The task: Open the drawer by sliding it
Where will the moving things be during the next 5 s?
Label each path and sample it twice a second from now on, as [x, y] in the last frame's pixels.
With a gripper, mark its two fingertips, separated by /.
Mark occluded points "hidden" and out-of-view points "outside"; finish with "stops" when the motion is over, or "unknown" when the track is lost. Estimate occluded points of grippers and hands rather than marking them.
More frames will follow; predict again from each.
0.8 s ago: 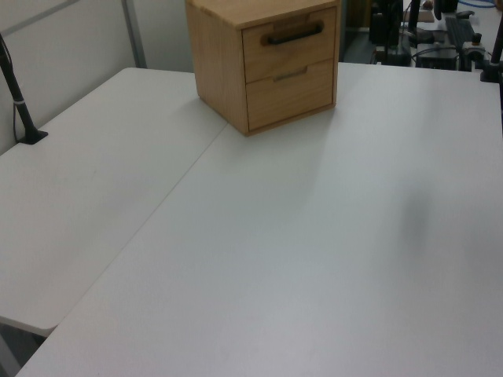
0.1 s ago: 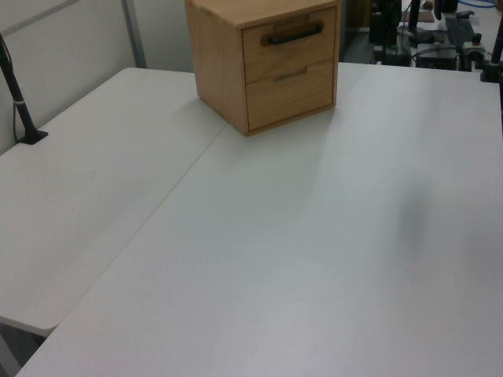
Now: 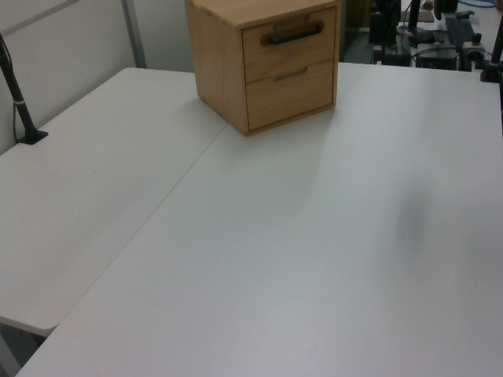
wooden drawer with black handle: [288, 44] [288, 44] [288, 44] [288, 44] [288, 44] [288, 44] [288, 44] [288, 44] [288, 44] [289, 45] [298, 50]
gripper: [390, 46]/[379, 62] [366, 49]/[362, 66] [332, 29]/[336, 51] [314, 23]/[322, 49] [301, 22]/[310, 49] [296, 21]/[304, 43] [296, 29]/[301, 45] [294, 30]/[299, 43] [295, 35]/[297, 40] [296, 36]/[298, 41] [309, 43]/[311, 48]

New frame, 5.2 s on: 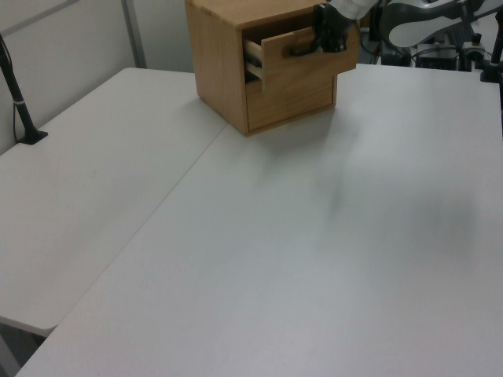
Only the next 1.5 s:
gripper: [312, 46]/[314, 50] [314, 49]/[314, 50] [328, 55]/[332, 69] [364, 55]/[362, 71]

